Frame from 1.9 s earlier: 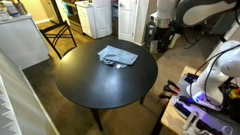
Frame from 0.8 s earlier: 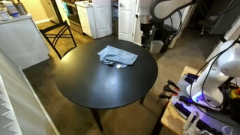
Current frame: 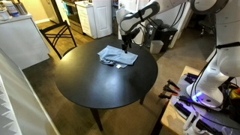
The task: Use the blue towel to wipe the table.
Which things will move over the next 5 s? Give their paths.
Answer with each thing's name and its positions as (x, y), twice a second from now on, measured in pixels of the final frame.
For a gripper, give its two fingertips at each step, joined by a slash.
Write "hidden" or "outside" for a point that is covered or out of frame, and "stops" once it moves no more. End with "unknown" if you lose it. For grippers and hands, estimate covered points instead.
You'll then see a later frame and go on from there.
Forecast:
blue towel: (117, 57) (117, 57) (117, 57) (117, 57) (117, 57) (117, 57) (117, 56) (116, 57) (110, 63) (106, 69) (107, 72)
gripper: (130, 48)/(126, 53) (125, 49)/(122, 53) (124, 48)/(121, 52) (121, 50)/(117, 54) (119, 53)/(115, 56) (119, 54)/(115, 58) (117, 55)/(115, 57) (116, 56)/(115, 56) (109, 62)/(109, 62) (104, 71)/(104, 71) (108, 71)/(108, 72)

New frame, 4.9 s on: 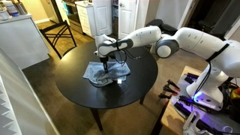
blue towel: (106, 73) (116, 64) (126, 56) (123, 56) (116, 58) (107, 67) (107, 69) (114, 63) (123, 55) (124, 54) (117, 58)
gripper: (107, 72)/(107, 72) (117, 61)/(117, 61) (126, 53)/(126, 53) (124, 53)/(124, 53) (115, 58)/(115, 58) (105, 67)/(105, 67) (105, 68)/(105, 69) (114, 60)/(114, 60) (124, 51)/(124, 51) (124, 49)/(124, 49) (112, 59)/(112, 59)

